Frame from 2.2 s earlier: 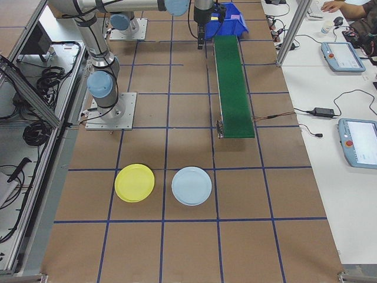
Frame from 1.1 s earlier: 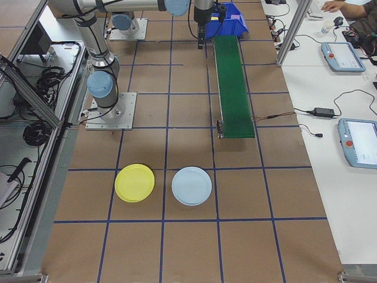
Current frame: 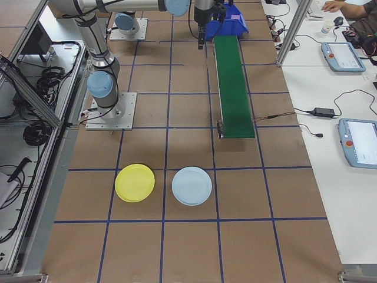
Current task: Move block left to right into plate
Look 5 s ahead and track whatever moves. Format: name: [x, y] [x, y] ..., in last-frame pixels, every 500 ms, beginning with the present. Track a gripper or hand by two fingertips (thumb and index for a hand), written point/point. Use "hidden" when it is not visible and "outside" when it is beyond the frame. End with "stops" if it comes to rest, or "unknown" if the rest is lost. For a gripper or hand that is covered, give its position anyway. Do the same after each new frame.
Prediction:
yellow block: hidden hidden hidden hidden hidden [222, 40] [223, 43] [224, 46] [224, 49] [225, 51] [226, 55]
left gripper: [200, 49]/[201, 45] [200, 49]/[201, 45] [200, 49]/[201, 45] [200, 49]/[201, 45] [200, 49]/[201, 45] [200, 49]/[201, 45] [202, 54]/[203, 51] [207, 65]/[207, 61] [217, 85]/[217, 81] [227, 105]/[227, 100] [232, 115]/[232, 109]
right gripper: [230, 6]/[230, 3] [227, 7]/[228, 4] [224, 8]/[225, 4] [222, 11]/[223, 8] [222, 25]/[223, 21] [222, 38]/[223, 34] [225, 23]/[226, 19] [228, 14]/[229, 11] [231, 16]/[231, 13] [233, 18]/[233, 15] [230, 13]/[231, 9]

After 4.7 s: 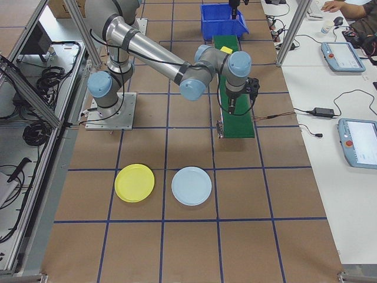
yellow block: [226, 52] [226, 57] [227, 60] [227, 64] [228, 67] hidden hidden [228, 84] [228, 88] [229, 92] [229, 97]
purple block: hidden [227, 6] [226, 17] [226, 29] [225, 40] [226, 43] [226, 46] [227, 50] [227, 54] [228, 57] [228, 61]
right gripper: [234, 19]/[234, 15] [227, 9]/[228, 5] [226, 18]/[227, 14] [225, 29]/[226, 25] [224, 38]/[225, 35] outside outside outside outside outside outside
human hand: [329, 12]/[321, 9] [329, 12]/[321, 9] [329, 12]/[321, 9] [329, 12]/[321, 9] [329, 12]/[321, 9] [329, 10]/[322, 8] [329, 9]/[322, 8] [334, 6]/[330, 3] stops

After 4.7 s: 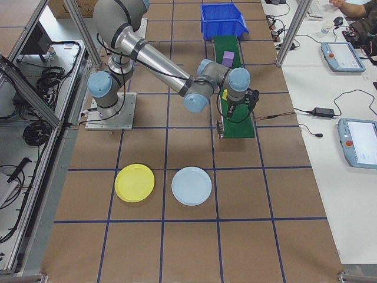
yellow block: [229, 94] [230, 99] [230, 104] [231, 109] [231, 114] [216, 126] [189, 144] [161, 163] [146, 170] [135, 174] [135, 174]
purple block: [228, 59] [229, 62] [230, 66] [230, 70] [231, 74] [231, 79] [232, 83] [233, 88] [233, 93] [234, 97] [234, 102]
left gripper: [229, 117]/[234, 112] [230, 118]/[234, 113] [230, 119]/[235, 113] [231, 122]/[236, 115] [232, 124]/[236, 117] [217, 136]/[221, 128] [189, 154]/[194, 147] [162, 172]/[168, 165] [140, 182]/[147, 175] [126, 189]/[134, 182] [149, 185]/[155, 179]

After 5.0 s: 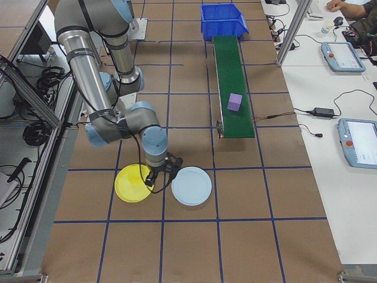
purple block: [234, 102] [235, 108] [236, 113] [235, 118] [235, 122] [235, 127] [211, 156] [194, 176] [191, 180] [188, 185] [188, 185]
left gripper: [148, 186]/[154, 179] [190, 156]/[195, 149] [230, 129]/[233, 121] [231, 131]/[234, 122] [233, 133]/[235, 124] [234, 135]/[236, 125] [209, 163]/[212, 154] [194, 178]/[196, 171] [195, 170]/[197, 163] [196, 153]/[198, 147] [200, 89]/[202, 84]

